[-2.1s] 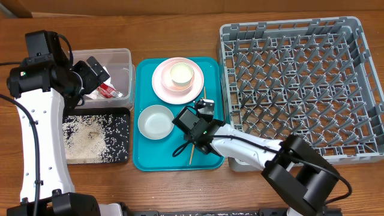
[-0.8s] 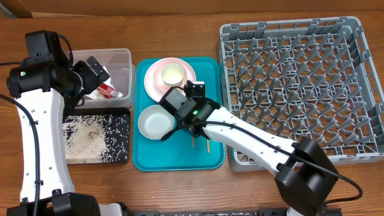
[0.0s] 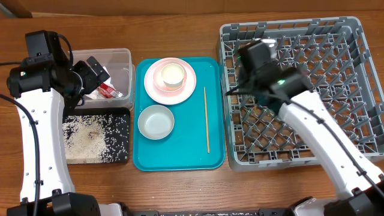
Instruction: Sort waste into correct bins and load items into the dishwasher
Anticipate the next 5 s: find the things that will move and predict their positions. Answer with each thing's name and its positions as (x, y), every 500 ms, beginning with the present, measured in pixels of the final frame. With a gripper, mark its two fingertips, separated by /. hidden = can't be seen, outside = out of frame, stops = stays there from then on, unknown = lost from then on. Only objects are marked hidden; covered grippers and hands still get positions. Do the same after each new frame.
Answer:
wooden chopstick: (259, 72) (262, 71) (259, 79) (258, 81) (255, 97) (255, 102) stops
robot's right gripper: (256, 75)/(256, 75) (260, 69)/(260, 69) (258, 76)/(258, 76) (258, 76)/(258, 76) (255, 83)/(259, 83) (245, 86)/(253, 86) (215, 92)/(224, 92) (199, 104)/(209, 103) (200, 111)/(209, 110) stops

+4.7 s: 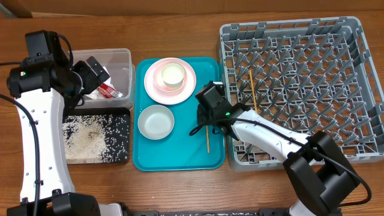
wooden chopstick: (206, 120) (206, 120) (206, 120) (206, 120) (204, 120) (204, 120) (204, 121) (202, 113) (208, 102) (227, 95) (247, 88)
robot's right gripper: (202, 113)/(211, 112) (202, 113)/(211, 112) (203, 115)/(206, 114) (202, 114)/(207, 114) (204, 116)/(208, 116) (206, 116)/(206, 116) (206, 117)/(206, 117) (205, 116)/(205, 116) (210, 85)/(210, 85) (254, 71)/(255, 71) (256, 77)/(256, 77)

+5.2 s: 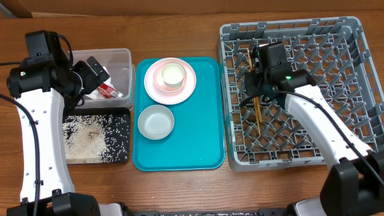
wooden chopstick: (254, 85) (250, 89) (247, 99) (245, 103) stops
pale grey bowl: (156, 122) (156, 122) (156, 122) (156, 122) (156, 122) (156, 122) (156, 122) (157, 122) (160, 124) (169, 126) (176, 126)
robot's right gripper: (253, 80)/(254, 80) (251, 82)/(255, 81) (241, 83)/(246, 83) (202, 94)/(209, 93) (152, 122)/(163, 114) (157, 125)/(162, 121) (162, 123)/(162, 123) (165, 122)/(165, 122) (171, 123)/(171, 123) (181, 122)/(181, 122) (190, 120)/(190, 119)

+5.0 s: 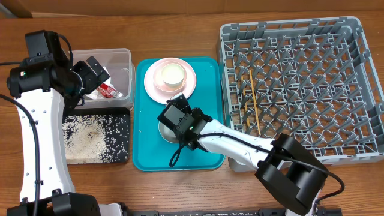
robot's right gripper: (190, 120)/(190, 119) (166, 116)/(174, 112) (161, 128)/(173, 120) (162, 136)/(171, 128) (164, 139)/(171, 132) (167, 143)/(172, 138) (170, 144)/(174, 141) (171, 144)/(174, 142) (172, 144)/(173, 142) (172, 143)/(172, 143) (164, 139)/(165, 139)

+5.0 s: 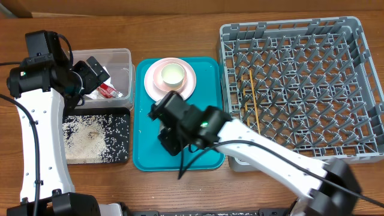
pale grey bowl: (179, 125) (200, 114) (232, 103) (241, 107) (250, 112) (250, 117) (249, 120) (248, 122) (248, 122) (251, 120) (250, 124)
robot's right gripper: (164, 139)/(165, 139) (196, 110)/(196, 110) (235, 93)/(235, 93) (258, 96)/(258, 96) (259, 105)/(259, 105) (258, 109)/(258, 109) (258, 109)/(258, 109) (255, 116)/(255, 116) (255, 117)/(255, 117) (262, 113)/(262, 114) (271, 111)/(272, 112)

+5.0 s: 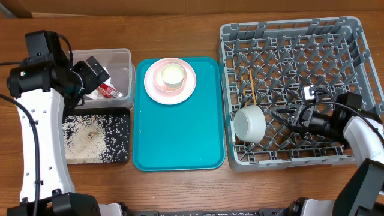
robot's right gripper: (271, 111)/(272, 112) (279, 103)/(281, 105) (272, 96)/(274, 96) (244, 114)/(244, 114) (246, 124)/(246, 124) (254, 120)/(254, 120) (243, 123)/(243, 123) (252, 122)/(252, 122) (260, 119)/(261, 119) (238, 116)/(250, 117) (230, 116)/(242, 117)

